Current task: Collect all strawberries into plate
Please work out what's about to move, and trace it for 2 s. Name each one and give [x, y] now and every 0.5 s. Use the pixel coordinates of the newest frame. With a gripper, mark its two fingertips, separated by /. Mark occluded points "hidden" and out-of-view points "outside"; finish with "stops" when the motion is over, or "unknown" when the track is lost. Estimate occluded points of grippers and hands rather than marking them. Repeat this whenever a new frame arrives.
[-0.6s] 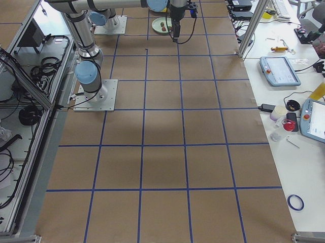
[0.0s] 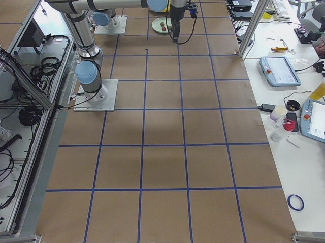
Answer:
robot's left gripper: outside/[179, 0] outside outside outside outside

